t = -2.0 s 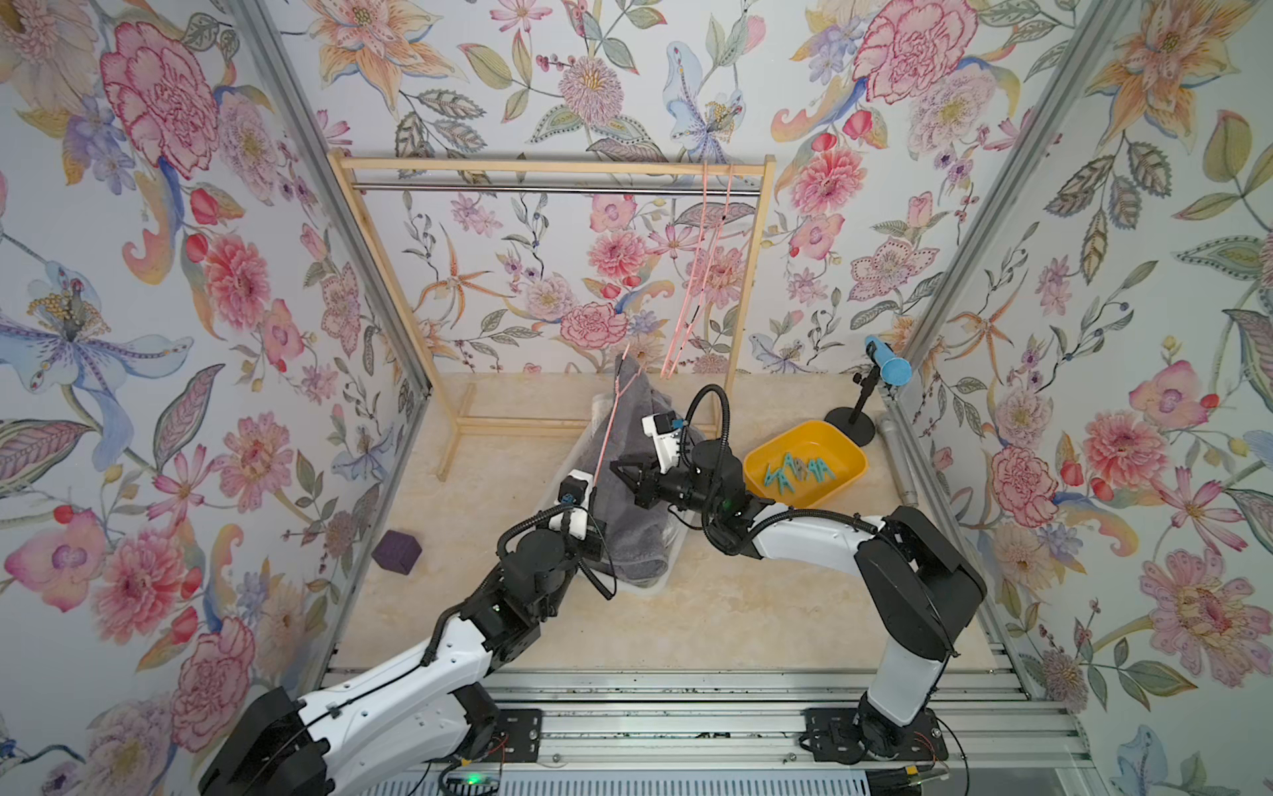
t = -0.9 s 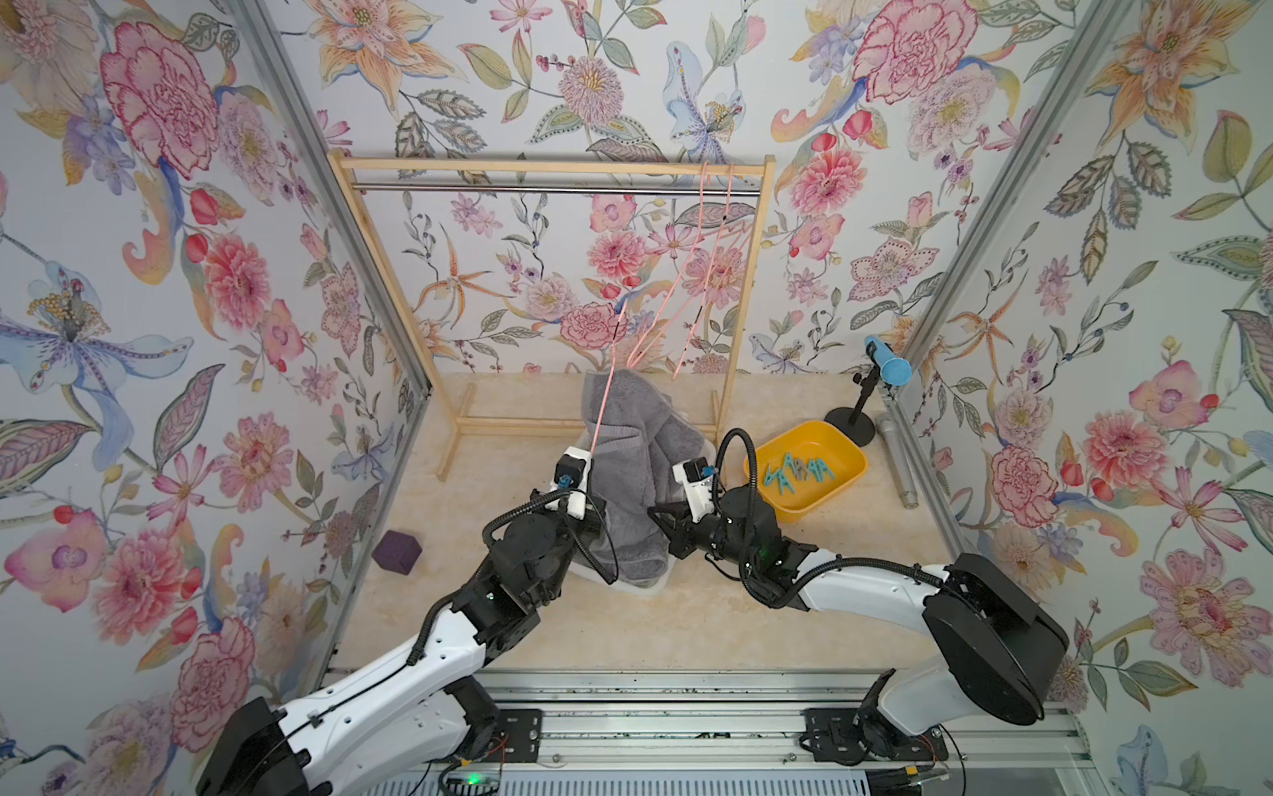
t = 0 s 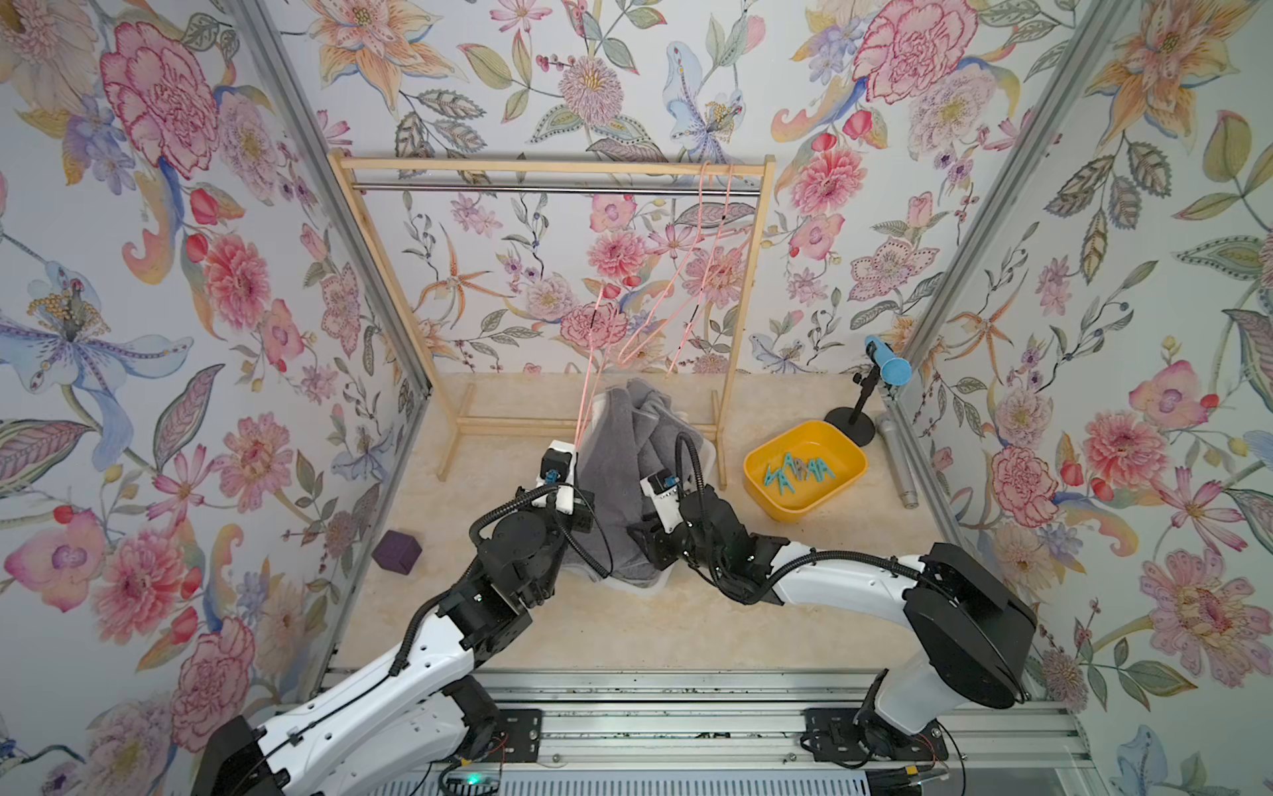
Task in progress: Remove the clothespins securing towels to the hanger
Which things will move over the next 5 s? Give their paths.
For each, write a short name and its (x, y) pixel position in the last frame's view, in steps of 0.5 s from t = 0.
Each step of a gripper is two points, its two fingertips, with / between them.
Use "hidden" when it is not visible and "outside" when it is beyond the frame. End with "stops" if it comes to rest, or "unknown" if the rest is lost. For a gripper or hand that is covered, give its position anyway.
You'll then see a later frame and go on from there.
pink wire hanger: (589, 384) (559, 388) (542, 385) (528, 382) (522, 384) (539, 372) (553, 336) (555, 287) (574, 270) (593, 263) (608, 271)
robot's left gripper: (575, 455)/(576, 455) (552, 458)/(553, 458) (538, 460)/(539, 460) (528, 458)/(529, 458) (523, 456)/(524, 456) (539, 449)/(540, 449) (550, 401)/(551, 401) (544, 348)/(545, 349) (558, 309)/(559, 309) (577, 308)/(577, 308) (589, 309)/(590, 310)
robot's right gripper: (628, 530)/(644, 520) (629, 517)/(654, 493) (597, 535)/(617, 508) (581, 545)/(600, 522) (585, 535)/(605, 511) (623, 504)/(648, 481) (670, 503)/(697, 482) (695, 481)/(725, 465) stops

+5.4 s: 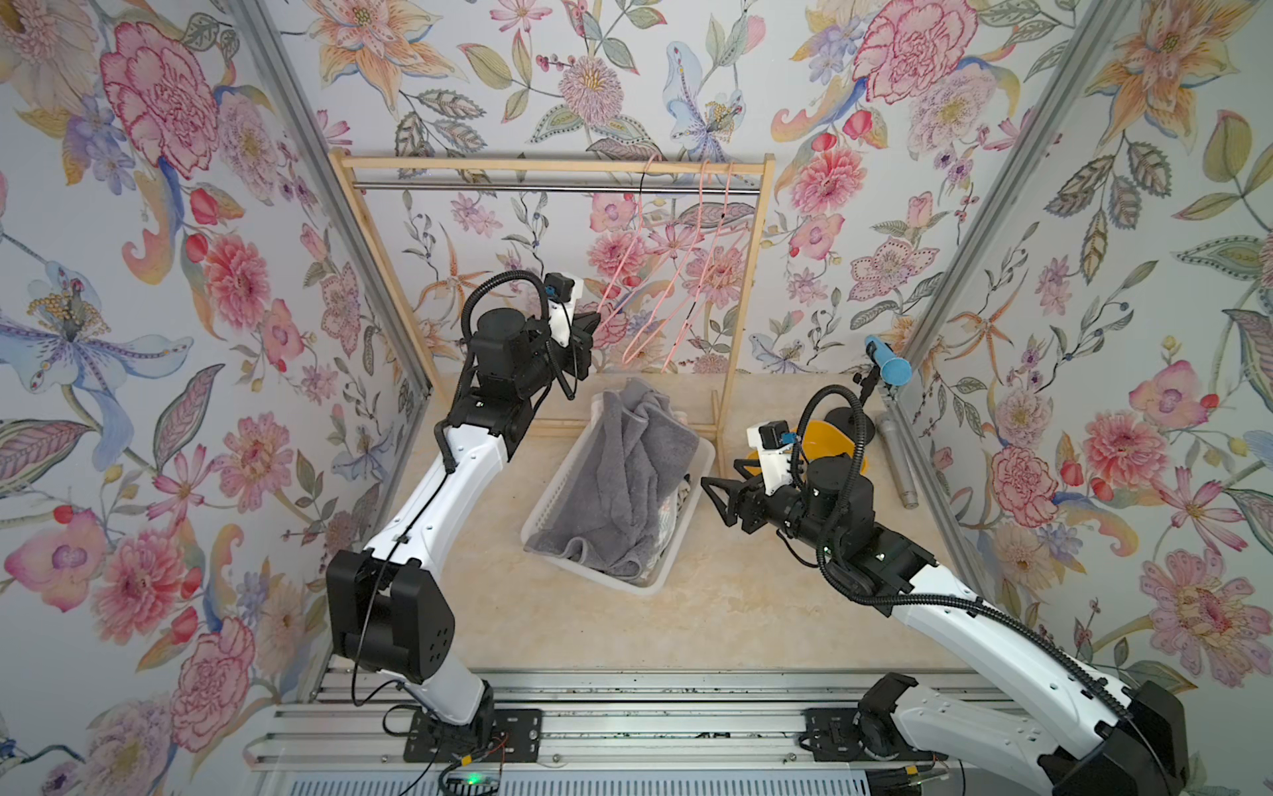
robot's left gripper: (598, 317)/(599, 317) (574, 314)/(604, 324) (491, 290)/(552, 300) (436, 361)/(493, 354) (458, 433)/(508, 424) (464, 467)/(511, 459) (453, 487)/(502, 478) (450, 503)/(502, 491) (447, 500)/(499, 487) stops
robot's right gripper: (703, 480)/(734, 464) (702, 473)/(740, 452) (729, 389)/(777, 370) (811, 382)/(873, 369) (788, 442)/(843, 431) (799, 466)/(848, 461) (799, 484)/(847, 480) (803, 494)/(852, 491) (806, 495)/(857, 493) (804, 495)/(855, 493) (813, 487)/(863, 487)

